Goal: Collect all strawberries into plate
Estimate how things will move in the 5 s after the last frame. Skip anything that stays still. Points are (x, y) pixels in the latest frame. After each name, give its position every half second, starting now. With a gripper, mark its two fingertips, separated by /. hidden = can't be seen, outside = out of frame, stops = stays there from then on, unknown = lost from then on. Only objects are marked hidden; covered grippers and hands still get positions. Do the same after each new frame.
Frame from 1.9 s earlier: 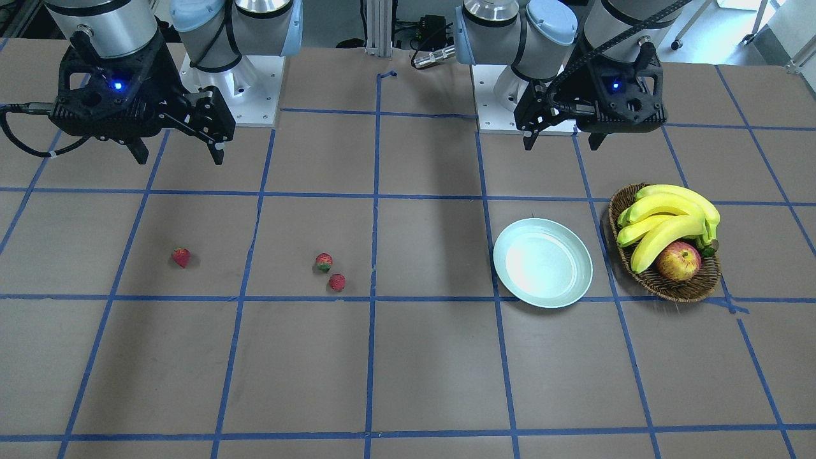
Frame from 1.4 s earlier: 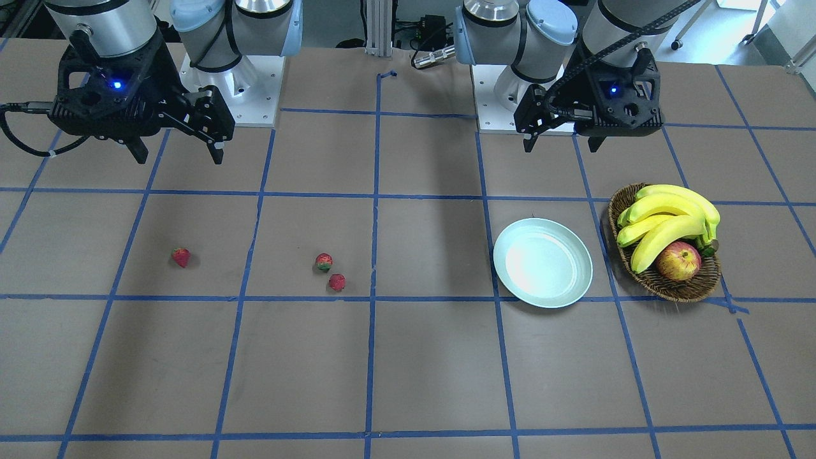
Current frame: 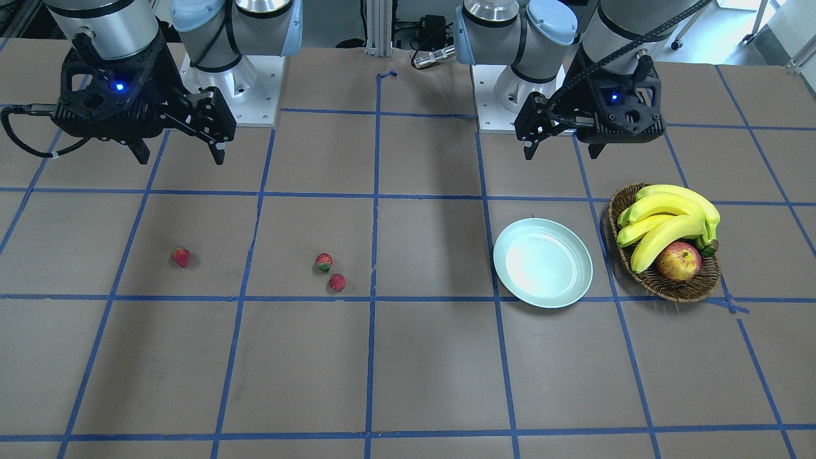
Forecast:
red strawberry: (337, 282) (337, 282) (337, 282) (337, 282) (337, 282) (337, 282) hidden hidden hidden hidden (452, 254)
robot's left gripper: (588, 155)/(529, 156) (583, 159)/(526, 160) (591, 169)/(533, 171) stops
robot's right gripper: (219, 160)/(150, 160) (220, 161)/(151, 161) (231, 181)/(166, 181) (290, 222)/(237, 227) (339, 278)/(291, 279) (359, 281)/(316, 281) (354, 280)/(326, 281) (359, 279)/(344, 280) (426, 264)/(411, 267) (457, 251)/(444, 256) (464, 241)/(425, 253)

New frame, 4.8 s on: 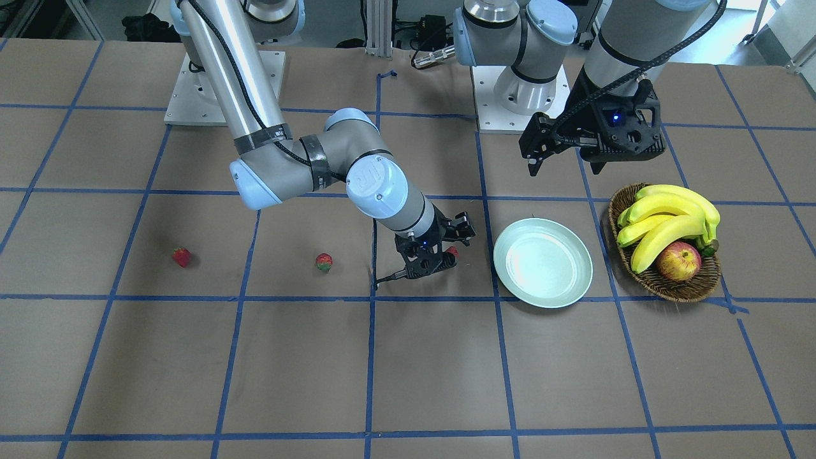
red strawberry: (324, 263) (324, 263) (324, 263) (324, 263) hidden hidden hidden (417, 252) (426, 252) stops
robot's left gripper: (590, 170)/(533, 172) (588, 171)/(532, 172) (570, 198)/(518, 202) (576, 191)/(525, 196) (577, 190)/(527, 196) (580, 183)/(531, 190) (578, 184)/(529, 191) (578, 186)/(529, 193) (563, 207)/(516, 212) (517, 246)/(471, 245) (475, 256)/(431, 243)
robot's right gripper: (466, 242)/(435, 252) (419, 252)/(373, 260) (341, 258)/(294, 256) (339, 263)/(300, 262) (336, 261)/(310, 261) (369, 251)/(354, 252) (420, 238)/(406, 242) (426, 235)/(396, 242) (383, 250)/(341, 257) (273, 267)/(224, 274) (200, 264)/(150, 272)

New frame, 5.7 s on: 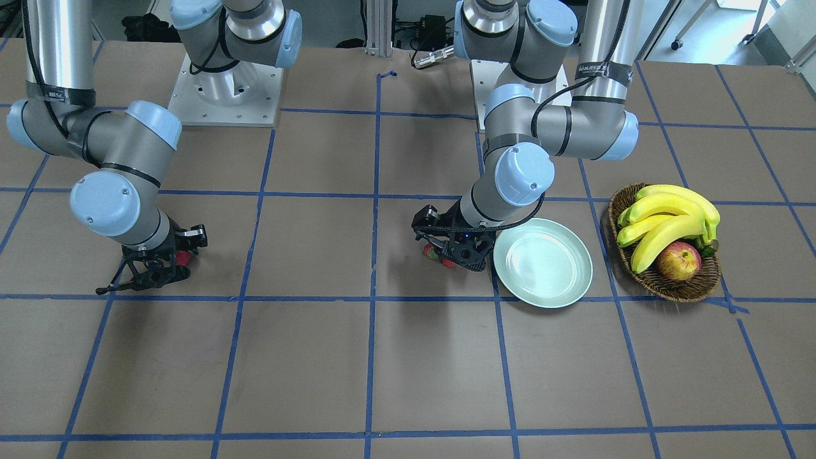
red strawberry: (431, 252) hidden hidden hidden (431, 265) (445, 261) (463, 257) (492, 256) (520, 256) (535, 255) hidden
red strawberry: (181, 256) (210, 260) (250, 259) (311, 250) (371, 240) (404, 236) (427, 233) stops
robot's left gripper: (457, 254)/(419, 237) (453, 258)/(416, 241) (457, 268)/(418, 251) (455, 260)/(418, 244) (448, 262)/(420, 249) (444, 261)/(431, 255) (481, 255)/(466, 251) (545, 266)/(530, 263) (547, 260)/(529, 257) (560, 256)/(519, 252) (516, 273)/(471, 272)
robot's right gripper: (197, 250)/(168, 257) (197, 252)/(181, 255) (281, 252)/(267, 255) (360, 235)/(349, 240) (390, 230)/(379, 235) (405, 224)/(384, 237) (386, 230)/(353, 246) (314, 243)/(266, 254) (241, 188)/(168, 193) (243, 168)/(166, 174) (240, 173)/(166, 169)

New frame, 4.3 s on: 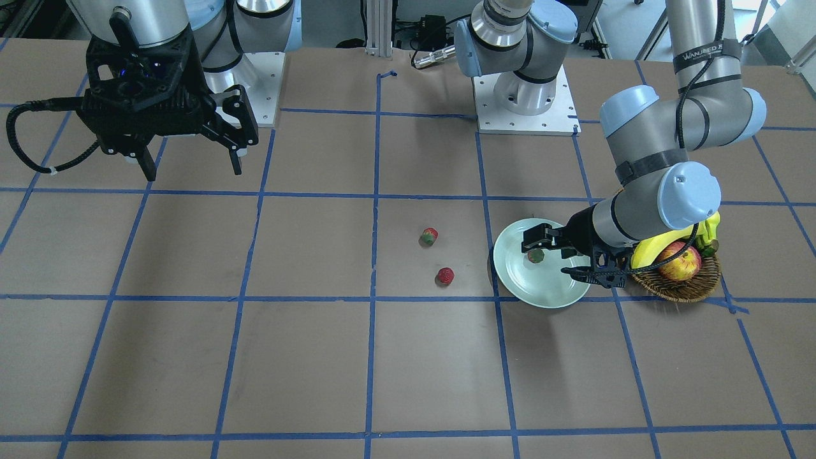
red strawberry: (445, 277) (445, 277) (445, 277) (445, 277) (445, 277) (449, 277) (462, 280) (488, 297) (537, 339) (585, 382) (593, 386)
red strawberry: (535, 255) hidden hidden hidden hidden hidden hidden hidden hidden (507, 251) (507, 251)
robot's left gripper: (558, 254)/(523, 249) (535, 263)/(491, 260) (497, 282)/(454, 286) (474, 277)/(434, 281) (464, 268)/(426, 272) (449, 269)/(427, 271) (446, 273)/(435, 274) (494, 274)/(484, 275) (527, 264)/(527, 264) (537, 262)/(535, 262) (590, 281)/(553, 285)
robot's right gripper: (236, 171)/(158, 176) (243, 171)/(168, 171) (237, 175)/(164, 169) (206, 179)/(134, 170) (215, 162)/(145, 154) (214, 162)/(145, 155) (212, 172)/(141, 166) stops

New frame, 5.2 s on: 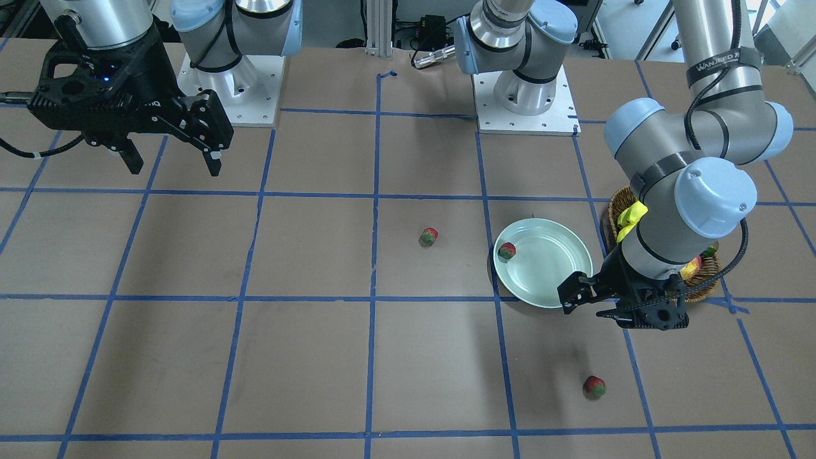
red strawberry: (594, 386) (594, 386) (594, 386) (594, 386) (591, 370) (583, 329) (576, 292) (574, 273) (572, 261) (569, 255) (567, 252)
robot's left gripper: (615, 309)/(566, 309) (630, 354)/(579, 348) (623, 375)/(574, 369) (616, 385)/(575, 380) (607, 386)/(591, 384) (608, 344)/(592, 344) (571, 283)/(557, 284) (572, 265)/(540, 270) (564, 260)/(520, 267) (491, 241)/(444, 250) (456, 234)/(410, 225)

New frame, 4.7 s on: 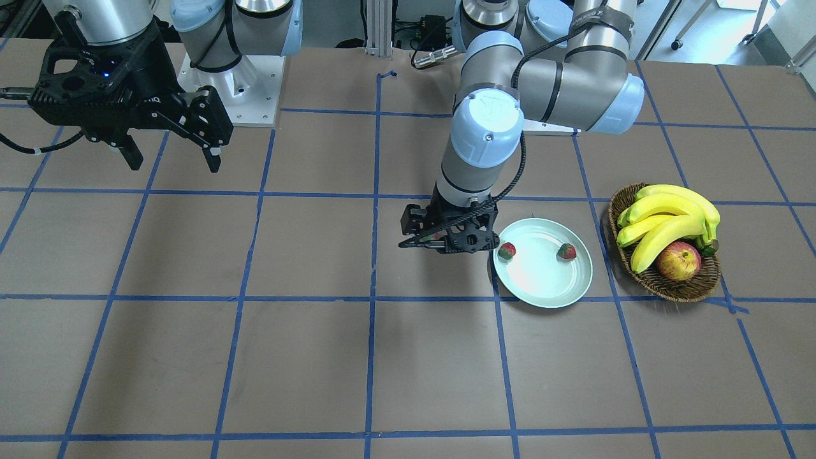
red strawberry: hidden hidden hidden hidden hidden hidden hidden (548, 274) (540, 275) (532, 276) (529, 277)
robot's left gripper: (468, 235)/(421, 239) (457, 234)/(414, 218) (457, 233)/(419, 213) (448, 242)/(412, 221) (439, 236)/(419, 225) (436, 242)/(423, 235) (505, 269)/(490, 264) (551, 271)/(537, 269) (565, 255)/(529, 252) (610, 242)/(562, 242) (645, 187)/(590, 192)

